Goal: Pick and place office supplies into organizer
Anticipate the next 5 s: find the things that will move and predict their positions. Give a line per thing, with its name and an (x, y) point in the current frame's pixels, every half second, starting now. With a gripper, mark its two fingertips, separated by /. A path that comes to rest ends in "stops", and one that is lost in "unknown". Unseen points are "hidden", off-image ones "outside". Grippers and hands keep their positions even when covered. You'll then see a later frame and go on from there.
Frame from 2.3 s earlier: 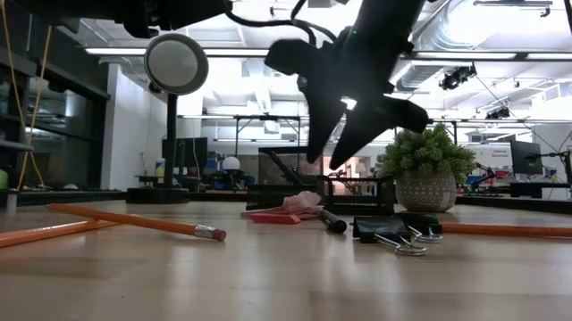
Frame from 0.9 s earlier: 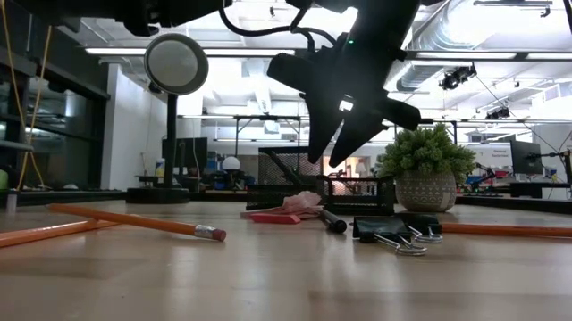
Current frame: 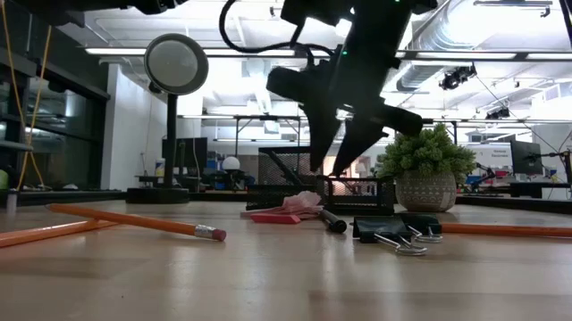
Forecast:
black pen: (333, 221) (333, 221) (333, 221) (333, 221) (333, 221) (333, 221) (333, 221) (370, 220) (368, 178) (356, 128) (324, 98)
black binder clip: (418, 227) (418, 227) (418, 227) (418, 227) (418, 227) (418, 227) (418, 227) (487, 227) (518, 226) stops
robot's left gripper: outside outside outside outside (226, 16)/(226, 16) (208, 63)/(207, 63) (216, 50)/(216, 50) (221, 40)/(220, 40) (222, 37)/(221, 38) (222, 37)/(222, 37) (219, 43)/(219, 43)
robot's right gripper: (313, 170)/(331, 174) (309, 167)/(327, 171) (313, 174)/(332, 178) (316, 177)/(335, 181) (314, 179)/(333, 183) (319, 205)/(339, 207) (319, 214)/(339, 215) (334, 228)/(339, 228) (323, 186)/(325, 186) (324, 119)/(325, 119) (298, 79)/(299, 78)

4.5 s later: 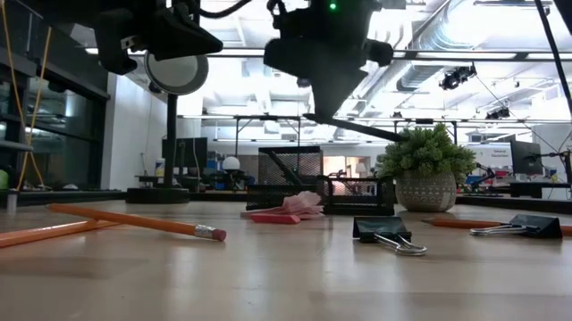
black pen: (356, 128) (324, 98) (317, 115) (306, 119) (294, 126) (283, 157) (281, 166) stops
robot's left gripper: (222, 37)/(222, 37) (219, 43)/(219, 43) (216, 50)/(216, 50) (217, 47)/(217, 47) (217, 48)/(217, 48) (217, 48)/(217, 48) (218, 46)/(218, 46) (221, 39)/(220, 39) (225, 27)/(225, 27) (217, 9)/(217, 9) (188, 53)/(187, 53)
robot's right gripper: (324, 119)/(325, 119) (298, 79)/(299, 78) (301, 95)/(302, 94) (293, 96)/(295, 95) (286, 105)/(288, 105) (276, 110)/(290, 106) (276, 99)/(290, 94) (299, 97)/(311, 88) (351, 132)/(356, 121) (377, 139)/(377, 126) (430, 116)/(427, 101)

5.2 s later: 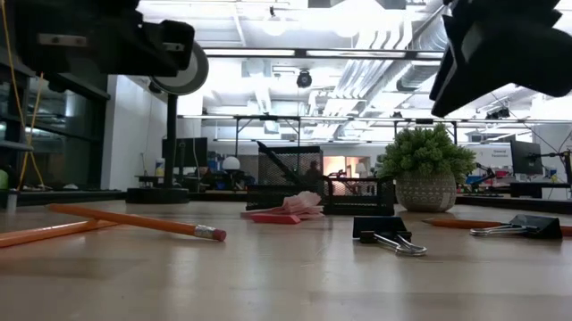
robot's left gripper: (173, 61)/(172, 61) (163, 78)/(162, 78) (146, 103)/(145, 103) (145, 103)/(145, 103) (150, 97)/(150, 98) stops
robot's right gripper: (433, 111)/(431, 97) (490, 141)/(485, 128) (495, 130)/(492, 127) outside/(570, 176) outside (560, 212)/(556, 212) (563, 212)/(560, 212) outside outside outside outside

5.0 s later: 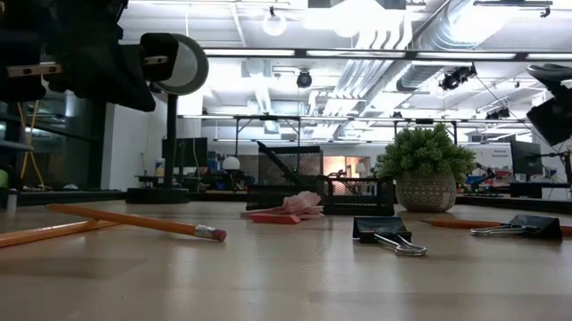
orange pencil: (515, 227) (515, 227) (515, 227) (513, 224) (505, 213) (492, 191) (442, 119) (409, 106) (367, 68) (333, 25) hidden
robot's left gripper: (150, 97)/(150, 97) (151, 97)/(150, 97) (151, 97)/(150, 97) (151, 97)/(150, 97) (151, 97)/(150, 97) (151, 97)/(150, 97) (151, 97)/(150, 97) (179, 51)/(179, 51) outside outside outside
robot's right gripper: outside outside outside outside outside outside (537, 134)/(537, 134) (494, 125)/(494, 125) (428, 100)/(428, 100) (366, 53)/(366, 53) (333, 6)/(333, 6)

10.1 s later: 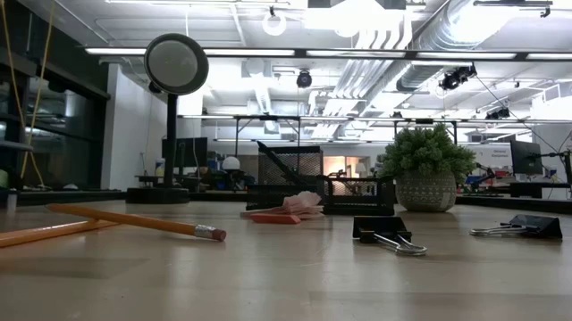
orange pencil: hidden hidden hidden (273, 4) (274, 29) (280, 69) (287, 106) (296, 132) (307, 143) (317, 148) (317, 148)
robot's left gripper: outside outside outside outside outside (296, 41)/(295, 41) (303, 90)/(303, 90) (299, 115)/(299, 115) (311, 102)/(310, 101) (318, 88)/(314, 88) (316, 29)/(312, 28)
robot's right gripper: outside outside outside (337, 42)/(345, 42) (369, 61)/(373, 65) (359, 45)/(364, 51) (359, 44)/(363, 50) (358, 45)/(363, 50) (358, 44)/(363, 49) (358, 44)/(363, 49) (349, 53)/(356, 56)

